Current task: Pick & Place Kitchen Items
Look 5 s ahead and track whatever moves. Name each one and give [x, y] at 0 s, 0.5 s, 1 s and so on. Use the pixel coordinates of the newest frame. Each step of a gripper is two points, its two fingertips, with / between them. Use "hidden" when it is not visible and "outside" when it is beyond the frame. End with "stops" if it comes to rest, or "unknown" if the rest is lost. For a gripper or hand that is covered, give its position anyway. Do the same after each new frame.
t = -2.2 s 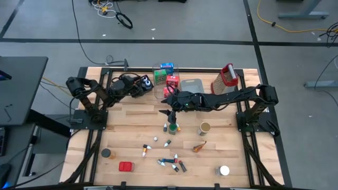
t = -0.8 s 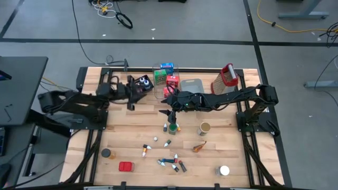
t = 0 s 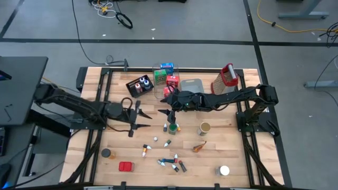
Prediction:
dark food coloring bottle with white cap: [147, 147] [147, 147] [147, 147] [147, 147] [147, 147] [148, 146] [148, 145] [149, 140] [143, 126] [130, 94] hidden
robot's left gripper: [152, 119]/[151, 126] [151, 128]/[149, 134] [152, 125]/[150, 132] [149, 125]/[147, 132] [144, 137]/[142, 143] [148, 141]/[146, 147] [148, 140]/[147, 146] [148, 140]/[147, 142] [142, 124]/[142, 127] [129, 94]/[130, 96] [129, 86]/[131, 88]
robot's right gripper: [158, 111]/[160, 102] [158, 110]/[160, 102] [158, 110]/[160, 102] [158, 110]/[160, 102] [158, 110]/[160, 102] [156, 109]/[158, 100] [155, 104]/[158, 95] stops

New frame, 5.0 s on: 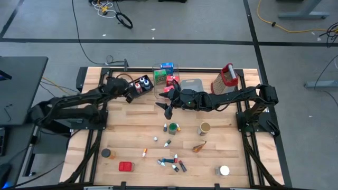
small white bottle cap: [155, 139] [155, 139] [155, 139] [155, 139] [155, 139] [155, 139] [155, 139] [156, 139] [156, 138] [155, 135] [146, 116]
robot's left gripper: [129, 86]/[131, 88] [130, 84]/[133, 87] [132, 83]/[136, 87] [140, 99]/[140, 104] [144, 114]/[143, 120] [151, 130]/[149, 136] [155, 135]/[154, 141] [160, 139]/[159, 145] [157, 136]/[157, 141] [157, 137]/[157, 139] [156, 121]/[156, 123]
robot's right gripper: [156, 103]/[159, 95] [157, 104]/[160, 96] [158, 115]/[159, 106] [161, 135]/[159, 127] [169, 154]/[166, 146] [170, 150]/[169, 142] stops

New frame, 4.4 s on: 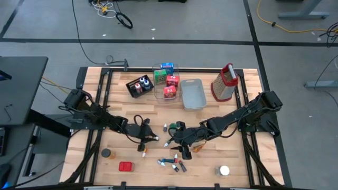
small white bottle cap: [156, 138] [148, 120] [140, 102] hidden hidden hidden hidden hidden hidden hidden hidden
green food coloring bottle with white cap: [167, 143] [167, 143] [167, 143] [167, 143] [167, 143] [167, 143] [167, 143] [166, 142] [162, 135] [157, 127] [152, 117]
blue food coloring bottle with white cap: [165, 128] [165, 128] [165, 128] [165, 128] [165, 128] [163, 129] [157, 131] [152, 133] stops
spice jar with green lid: [173, 129] [173, 129] [173, 129] [173, 129] [173, 129] [171, 128] [168, 127] [164, 126] hidden hidden [164, 126]
robot's left gripper: [157, 137]/[157, 140] [158, 127]/[158, 129] [136, 92]/[137, 93] [133, 91]/[133, 91] [146, 109]/[146, 110] [145, 123]/[145, 125] [146, 119]/[146, 122] [146, 119]/[145, 122] [146, 119]/[146, 122] [146, 118]/[146, 122] [147, 116]/[147, 122]
robot's right gripper: [171, 149]/[170, 141] [171, 149]/[170, 141] [171, 149]/[170, 141] [171, 149]/[170, 141] [170, 149]/[169, 141] [168, 151]/[166, 143] [168, 146]/[167, 139] [169, 146]/[168, 139] [168, 145]/[168, 142] [158, 132]/[158, 129] [153, 119]/[153, 115]

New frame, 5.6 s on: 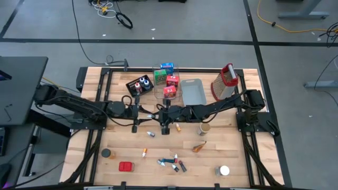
green food coloring bottle with white cap: [152, 116] [152, 115] [145, 106] [134, 94] hidden hidden hidden [133, 93] stops
robot's left gripper: [152, 114]/[152, 120] [152, 114]/[152, 117] [147, 106]/[148, 109] [131, 92]/[133, 93] [131, 86]/[133, 88] [130, 84]/[134, 87] [132, 84]/[136, 88] [143, 111]/[142, 116] [150, 125]/[148, 131] [152, 130]/[150, 136] [153, 130]/[151, 136]
robot's right gripper: [152, 119]/[153, 115] [152, 119]/[153, 114] [157, 118]/[158, 110] [157, 119]/[158, 110] [156, 119]/[158, 110] [156, 121]/[157, 113] [156, 125]/[157, 116] [163, 133]/[165, 123] [176, 131]/[180, 123] stops

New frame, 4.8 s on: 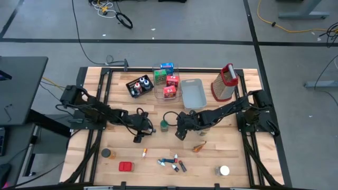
blue food coloring bottle with white cap: [152, 130] [153, 131] [142, 108] [134, 92] [133, 88] hidden hidden [134, 90] stops
orange food coloring bottle with white cap: hidden hidden hidden hidden hidden hidden hidden hidden hidden [165, 134] [159, 126]
robot's left gripper: [152, 130]/[151, 136] [153, 129]/[152, 132] [147, 111]/[148, 113] [132, 90]/[133, 92] [132, 87]/[134, 89] [130, 85]/[133, 89] [128, 78]/[132, 82] [132, 84]/[134, 89] [135, 91]/[135, 97] [135, 96]/[134, 102] [142, 110]/[138, 117]
robot's right gripper: [178, 129]/[182, 122] [177, 129]/[181, 123] [177, 129]/[181, 123] [174, 129]/[178, 122] [174, 129]/[178, 122] [174, 130]/[178, 123] [176, 131]/[181, 124] [178, 129]/[181, 125] [178, 130]/[179, 128] [170, 136]/[171, 133] [159, 129]/[159, 126]

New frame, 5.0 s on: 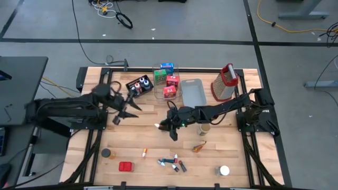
orange food coloring bottle with white cap: [159, 126] [158, 125] [157, 122] [157, 121] [157, 121] [153, 113] [144, 100] [135, 91] hidden hidden hidden
robot's left gripper: [142, 110]/[138, 117] [155, 116]/[152, 123] [157, 119]/[154, 126] [157, 120]/[156, 123] [157, 119]/[156, 122] [157, 115]/[156, 118] [140, 92]/[141, 94] [129, 85]/[131, 86] [133, 87]/[135, 88] [133, 85]/[136, 88] [144, 99]/[145, 102]
robot's right gripper: [159, 129]/[159, 126] [159, 128]/[159, 125] [158, 125]/[158, 122] [157, 123]/[157, 120] [157, 123]/[157, 119] [157, 119]/[158, 112] [159, 122]/[160, 114] stops

